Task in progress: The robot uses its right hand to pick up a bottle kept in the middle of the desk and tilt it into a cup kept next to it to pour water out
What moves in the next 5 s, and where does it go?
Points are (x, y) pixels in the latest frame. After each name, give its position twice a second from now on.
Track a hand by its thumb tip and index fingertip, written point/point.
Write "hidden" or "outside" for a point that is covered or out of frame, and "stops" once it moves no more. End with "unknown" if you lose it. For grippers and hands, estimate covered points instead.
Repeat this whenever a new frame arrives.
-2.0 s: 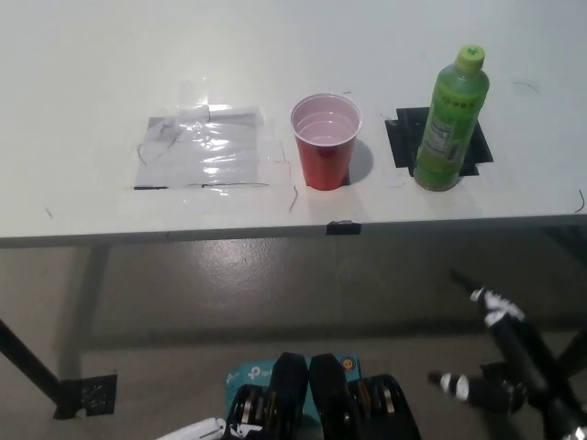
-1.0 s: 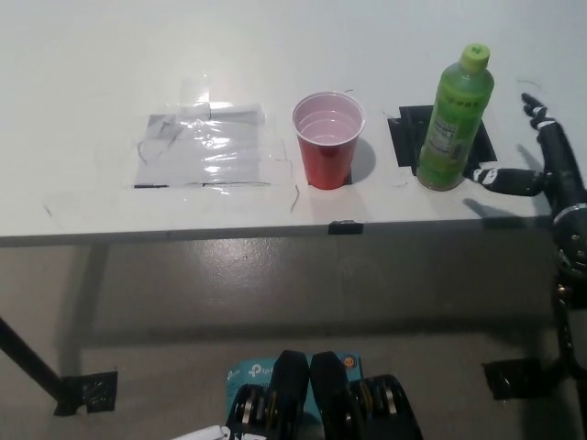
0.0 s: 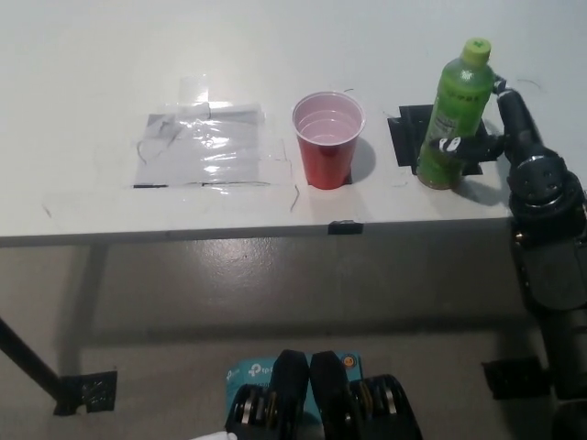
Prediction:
green plastic bottle: (456, 116) (429, 112) (414, 85) (430, 64) (433, 78) (444, 101) (438, 104) (434, 103) (431, 95) (425, 93) (409, 75)
right robot hand: (430, 144)/(479, 75) (401, 163)/(444, 115) (403, 131)/(443, 104) (423, 110)/(458, 79) (444, 117)/(465, 79) (479, 129)/(481, 86) (478, 129)/(476, 85) (477, 125)/(471, 81) (481, 118)/(471, 72) (475, 115)/(465, 70) (463, 95)/(454, 49)

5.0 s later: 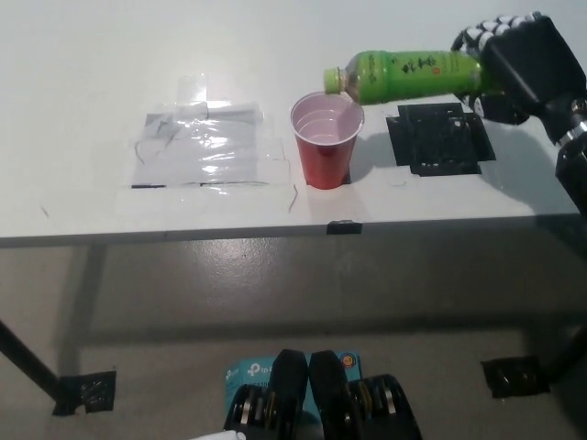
green plastic bottle: (409, 75) (387, 73) (383, 73) (386, 65) (394, 73) (414, 94) (417, 113) (419, 126) (432, 129) (473, 137) (475, 136)
right robot hand: (463, 95)/(454, 49) (448, 81)/(429, 36) (448, 71)/(423, 28) (447, 70)/(428, 25) (440, 97)/(435, 48) (431, 137)/(451, 96) (411, 160)/(450, 130) (404, 167)/(446, 147) (419, 171)/(461, 143) (437, 195)/(493, 159) (436, 197)/(495, 159)

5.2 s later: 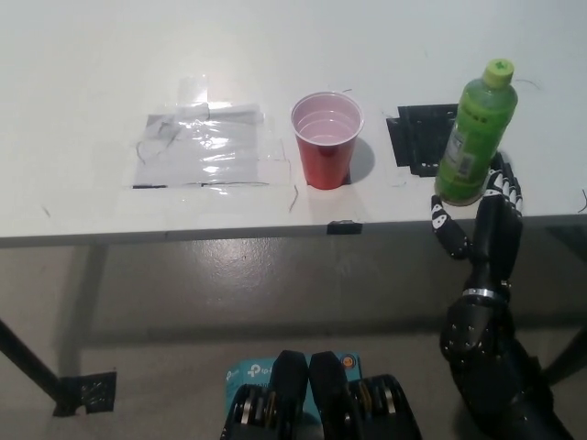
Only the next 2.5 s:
green plastic bottle: (475, 136) (460, 141) stops
right robot hand: (436, 197)/(496, 159) (428, 246)/(482, 169) (436, 331)/(487, 241) (438, 395)/(469, 309) (445, 383)/(447, 325) (443, 379)/(445, 316)

